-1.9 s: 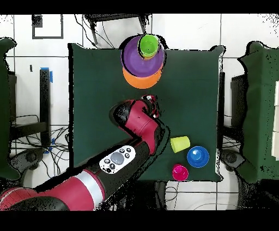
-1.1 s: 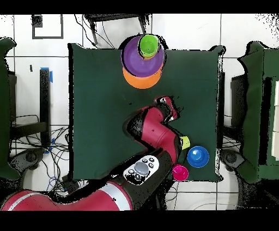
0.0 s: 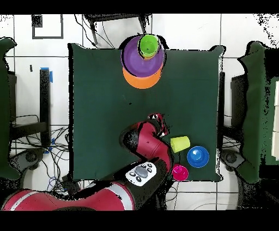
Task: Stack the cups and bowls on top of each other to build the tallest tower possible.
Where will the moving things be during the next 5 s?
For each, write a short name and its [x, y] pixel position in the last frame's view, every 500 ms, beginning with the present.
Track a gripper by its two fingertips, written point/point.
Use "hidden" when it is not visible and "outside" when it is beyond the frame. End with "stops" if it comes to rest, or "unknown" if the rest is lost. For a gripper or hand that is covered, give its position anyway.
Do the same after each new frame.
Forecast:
yellow-green cup: [180, 144] [180, 144] [180, 144] [180, 144] [180, 144] [180, 144] [181, 144] [181, 144] [185, 143] [185, 143] [185, 139]
gripper: [167, 115]/[170, 123] [169, 122]/[172, 130] [171, 128]/[174, 135] [166, 133]/[169, 140] [166, 134]/[169, 142] [171, 134]/[174, 142] [172, 133]/[175, 140] [174, 132]/[177, 139] [179, 137]/[179, 137] [179, 137]/[179, 137] [178, 134]/[178, 134]

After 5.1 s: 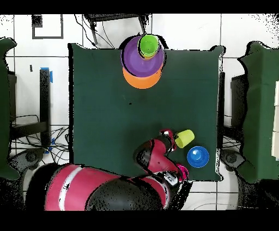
yellow-green cup: [185, 139] [181, 140] [177, 138] hidden [175, 123] [174, 110] [169, 89] [160, 72] [150, 62] [145, 55] [145, 52]
gripper: [179, 133]/[179, 133] [177, 135]/[177, 135] [172, 130]/[172, 130] [174, 120]/[174, 120] [176, 116]/[176, 116] [174, 99]/[174, 99] [168, 75]/[168, 75] [155, 58]/[155, 58] [143, 47]/[143, 47] [139, 43]/[139, 43] [139, 41]/[139, 41]

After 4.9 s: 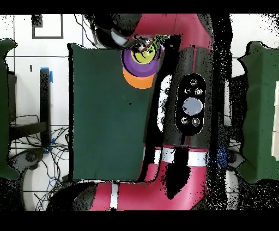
yellow-green cup: [144, 53] [146, 49] [143, 41] [144, 37] [145, 37] [147, 38] [149, 42] [148, 44] [150, 42] stops
gripper: [139, 42]/[139, 42] [140, 37]/[140, 37] [137, 28]/[137, 28] [138, 23]/[138, 23] [140, 23]/[140, 23] [142, 25]/[142, 25] [143, 25]/[145, 27] [144, 23]/[152, 32] [146, 23]/[153, 33] [146, 21]/[154, 31] [149, 26]/[157, 36]

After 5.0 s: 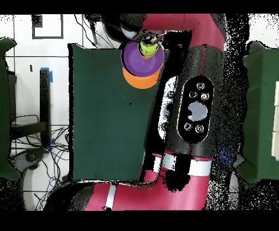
gripper: [149, 26]/[157, 36] [169, 41]/[175, 50] [185, 62]/[191, 71] [190, 89]/[195, 97] [191, 112]/[195, 120] [199, 119]/[203, 127] [200, 123]/[204, 130] [192, 128]/[196, 135] [190, 129]/[195, 136] [191, 132]/[195, 139] [189, 136]/[194, 142]

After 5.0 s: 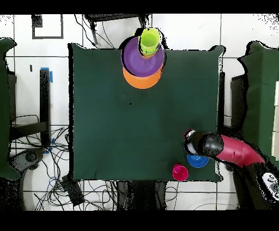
blue bowl: [198, 157] [198, 157] [198, 158] [200, 159] [200, 160] [200, 160] [200, 160] [200, 160] [197, 159] [194, 162] [193, 164]
gripper: [190, 135]/[194, 142] [185, 138]/[190, 144] [183, 143]/[188, 149] [183, 144]/[188, 150] [192, 138]/[197, 145] [199, 136]/[204, 142] [198, 138]/[203, 145] [195, 143]/[199, 150] [190, 146]/[194, 153] [186, 153]/[186, 153] [188, 153]/[188, 153]

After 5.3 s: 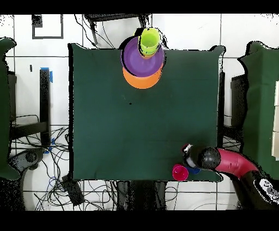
blue bowl: [194, 164] [197, 156] hidden hidden hidden [194, 134] [185, 118] [176, 105] [168, 98] [159, 89] [153, 83]
gripper: [188, 152]/[188, 152] [191, 149]/[191, 149] [194, 142]/[194, 142] [195, 139]/[195, 139] [191, 137]/[191, 137] [183, 132]/[183, 132] [173, 115]/[173, 115] [165, 101]/[165, 101] [155, 94]/[155, 94] [145, 83]/[145, 83] [137, 77]/[137, 77]

